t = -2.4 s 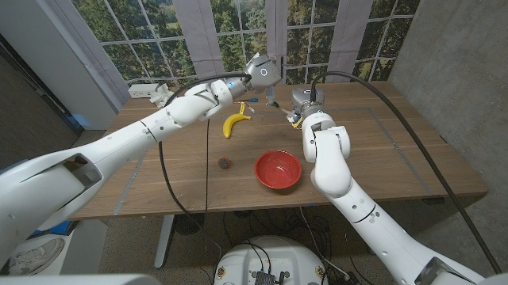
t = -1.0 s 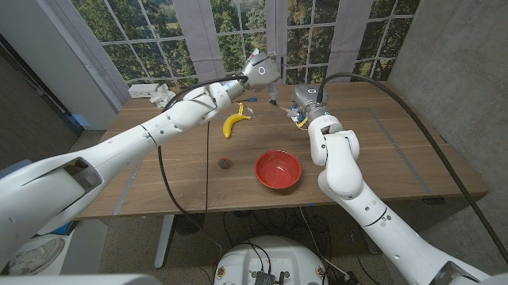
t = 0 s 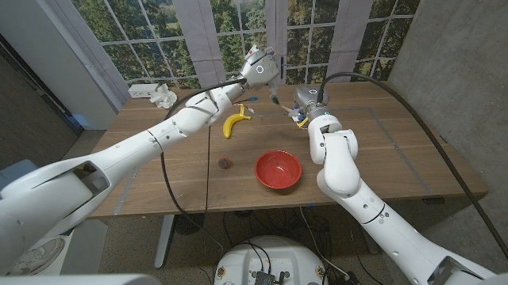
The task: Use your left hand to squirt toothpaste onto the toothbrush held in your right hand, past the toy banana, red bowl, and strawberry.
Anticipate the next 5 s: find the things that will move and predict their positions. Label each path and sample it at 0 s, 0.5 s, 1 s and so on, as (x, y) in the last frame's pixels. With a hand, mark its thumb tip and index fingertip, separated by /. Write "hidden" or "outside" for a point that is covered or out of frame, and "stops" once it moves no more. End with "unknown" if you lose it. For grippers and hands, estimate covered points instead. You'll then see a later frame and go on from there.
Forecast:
white and grey toothpaste tube: (271, 82) (268, 78) (265, 74) (263, 72) (261, 70) (258, 70) (253, 72) (250, 74) (247, 79) (246, 86) (244, 93)
wooden toothbrush with dark bristles: (291, 112) (292, 112) (293, 112) (294, 112) (295, 112) (296, 111) (298, 110) (301, 109) (307, 108) (312, 107) (316, 107)
left robot hand: (266, 80)/(275, 75) (263, 77)/(271, 71) (261, 74)/(268, 67) (258, 72)/(265, 65) (255, 71)/(261, 64) (251, 72)/(256, 64) (246, 73)/(251, 66) (242, 76)/(245, 69) (239, 82)/(241, 75) (238, 89)/(239, 82) (236, 97)/(236, 89)
right robot hand: (290, 115)/(295, 108) (291, 115)/(296, 108) (292, 115)/(297, 108) (293, 115)/(298, 108) (293, 114)/(299, 107) (294, 112)/(300, 106) (295, 111)/(302, 106) (299, 110)/(305, 104) (304, 109)/(311, 103) (309, 109)/(316, 103) (314, 110)/(320, 103)

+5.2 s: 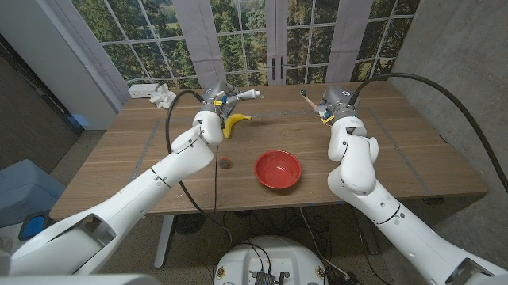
white and grey toothpaste tube: (242, 97) (242, 105) (242, 111) (245, 124) (250, 135) stops
wooden toothbrush with dark bristles: (317, 108) (317, 110) (317, 112) (316, 113) (314, 114) (312, 116) (309, 118) (306, 121) (302, 125) (296, 129) (291, 134)
left robot hand: (235, 101)/(235, 93) (237, 108)/(235, 101) (239, 115)/(234, 108) (240, 116)/(235, 111) (245, 117)/(236, 113) (248, 110)/(231, 102) (246, 101)/(227, 90) (240, 91)/(225, 85) (234, 85)/(224, 80) (227, 85)/(223, 77) (220, 85)/(223, 74)
right robot hand: (315, 111)/(321, 105) (316, 112)/(321, 106) (317, 114)/(322, 108) (315, 115)/(321, 109) (314, 116)/(319, 110) (311, 118)/(317, 112) (309, 120)/(314, 114) (306, 124)/(311, 117) (302, 128)/(307, 122) (296, 133)/(301, 126) (291, 139)/(295, 131)

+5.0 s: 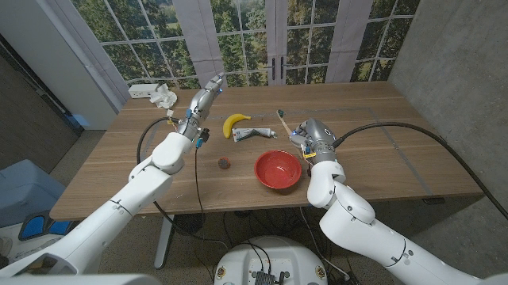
wooden toothbrush with dark bristles: (291, 134) (285, 140) (279, 145) (273, 149) (268, 152) (268, 158) (268, 163) stops
left robot hand: (220, 85)/(223, 74) (217, 84)/(220, 73) (215, 83)/(217, 71) (213, 82)/(214, 71) (211, 82)/(213, 70) (211, 79)/(213, 68) stops
right robot hand: (291, 139)/(295, 131) (284, 143)/(289, 136) (278, 147)/(283, 140) (273, 151)/(277, 144) (268, 155)/(271, 148) (266, 155)/(273, 148) (265, 153)/(274, 146) (271, 143)/(278, 137) (276, 132)/(281, 126) (281, 121)/(284, 116) (288, 118)/(286, 109)

